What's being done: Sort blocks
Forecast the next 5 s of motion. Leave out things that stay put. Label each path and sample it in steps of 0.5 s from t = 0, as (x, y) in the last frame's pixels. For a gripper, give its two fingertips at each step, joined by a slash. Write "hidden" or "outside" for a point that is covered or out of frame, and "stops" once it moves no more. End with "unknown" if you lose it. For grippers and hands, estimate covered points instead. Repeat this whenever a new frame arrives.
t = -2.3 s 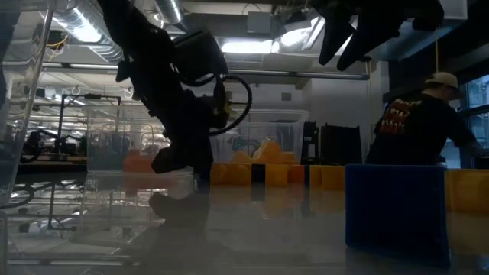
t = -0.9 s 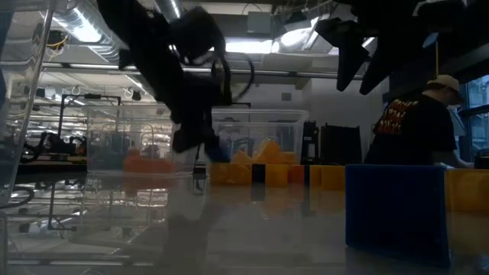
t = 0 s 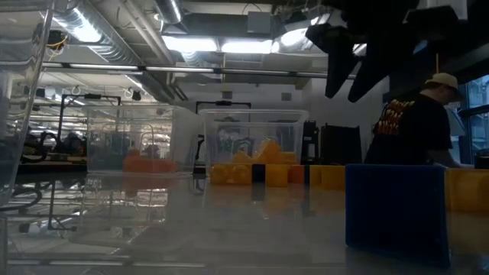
yellow block: (329, 177) (329, 177) (329, 177) (329, 177) (329, 177) (329, 177) (329, 177) (312, 159) (296, 136) (283, 112) (269, 89)
robot's left gripper: outside outside outside outside outside outside outside outside outside (121, 11)/outside (143, 27)/(139, 13)
robot's right gripper: (350, 102)/(329, 98) (347, 132)/(326, 124) (345, 135)/(325, 128) (335, 142)/(317, 136) (350, 176)/(333, 169) (352, 185)/(336, 178) (353, 195)/(342, 190) (337, 180)/(326, 176) (277, 106)/(268, 102) (258, 75)/(255, 70) (273, 93)/(271, 89)

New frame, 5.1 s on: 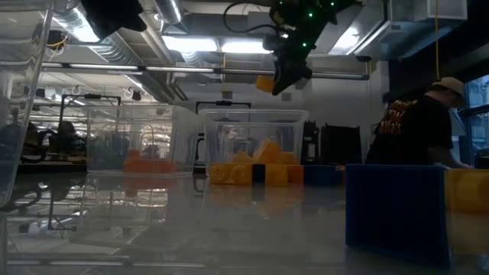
yellow block: (267, 84) (246, 128) (232, 158) (231, 158) (231, 158) hidden hidden hidden hidden hidden hidden
yellow block: (277, 175) (277, 175) (277, 175) (277, 175) (277, 175) (277, 175) (277, 175) (280, 174) (283, 174) (289, 161) (296, 129)
wide yellow block: (231, 174) (231, 174) (231, 174) (231, 174) (231, 174) (231, 174) (231, 174) (227, 174) (222, 174) (219, 174) (218, 174)
robot's left gripper: (147, 28)/(144, 15) (208, 15)/(205, 0) outside (253, 39)/(251, 26) (280, 120)/(280, 125) (274, 158)/(273, 168) (281, 156)/(281, 167) (273, 161)/(273, 171) (269, 166)/(270, 170) (272, 167)/(272, 167) (284, 137)/(284, 137)
robot's right gripper: (273, 94)/(271, 90) (273, 95)/(270, 89) (281, 99)/(276, 94) (292, 102)/(284, 100) (288, 98)/(278, 96) (282, 88)/(268, 86) (283, 77)/(265, 75) (297, 66)/(274, 65) (324, 38)/(288, 39) (341, 32)/(302, 37) (358, 54)/(322, 55)

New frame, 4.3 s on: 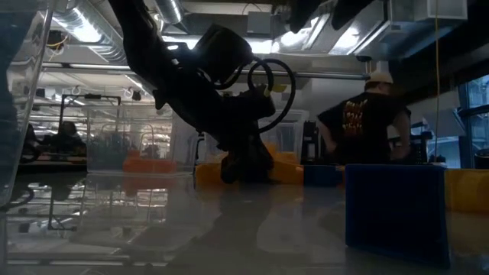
yellow block: (286, 173) (293, 142) (300, 110) (289, 126) (278, 141) (267, 157) stops
blue studded block: (323, 176) (324, 176) (325, 176) (325, 176) (325, 176) (325, 176) (325, 176) (325, 176) (325, 176) (315, 171) (273, 138)
robot's left gripper: (271, 167)/(271, 167) (279, 157)/(279, 157) (287, 97)/(287, 97) (265, 59)/(265, 59) (242, 85)/(242, 85) (241, 87)/(247, 88) (250, 67)/(257, 67) (245, 43)/(250, 41) (244, 44)/(249, 43) (247, 31)/(251, 28) (222, 49)/(223, 47)
robot's right gripper: (334, 29)/(295, 33) (351, 39)/(311, 43) (372, 64)/(339, 63) (370, 65)/(338, 62) (370, 65)/(337, 62) (350, 64)/(319, 58) (353, 128)/(321, 119) (337, 163)/(308, 155) (337, 183)/(311, 175) (329, 181)/(315, 177) (269, 147)/(261, 141)

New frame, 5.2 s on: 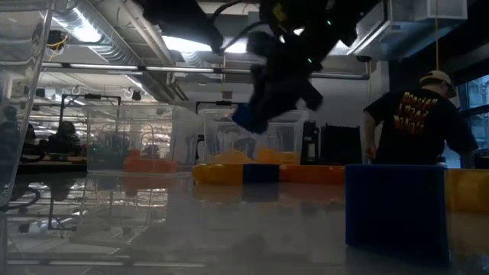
blue studded block: (250, 118) (246, 111) (241, 103) (229, 88) (218, 75) (218, 75) (218, 75) (209, 56) (189, 12) hidden hidden
robot's left gripper: (220, 45)/(220, 42) (213, 42)/(215, 42) (199, 48)/(203, 53) (199, 67)/(199, 68) (209, 62)/(211, 63) (212, 72)/(213, 73) (213, 71)/(213, 71) (211, 66)/(211, 66) outside outside outside
robot's right gripper: (247, 123)/(243, 118) (242, 112)/(238, 107) (244, 110)/(238, 107) (222, 88)/(219, 85) (215, 79)/(213, 76) (212, 75)/(210, 72) (213, 76)/(210, 73) (218, 77)/(213, 73) (269, 80)/(254, 80) (338, 52)/(293, 63) outside

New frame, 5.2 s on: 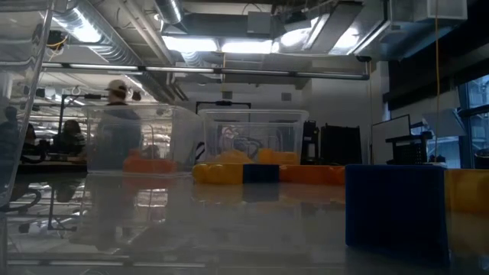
blue square block: (397, 212) (397, 212) (397, 212) (380, 209) (278, 144) (184, 70) (159, 31) (163, 35) hidden hidden hidden
robot's left gripper: outside outside outside outside outside outside outside outside (130, 10)/(125, 7) (119, 9)/(114, 6) (119, 2)/outside
robot's right gripper: outside (453, 134)/(334, 118) outside/(346, 181) (425, 214)/(347, 197) (320, 178)/(271, 166) (196, 74)/(176, 68) (161, 31)/(156, 26) (167, 42)/(164, 35) (162, 35)/(159, 29) outside outside

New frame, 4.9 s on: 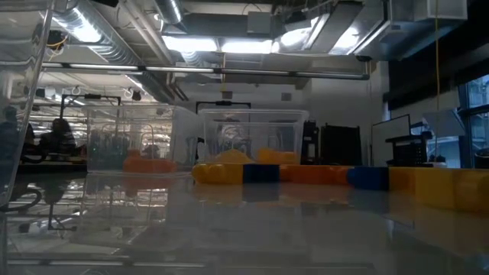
robot's left gripper: (118, 2)/outside (119, 2)/outside (118, 2)/outside (118, 2)/outside (123, 7)/(120, 2) (132, 14)/(130, 11) (135, 17)/(133, 15) stops

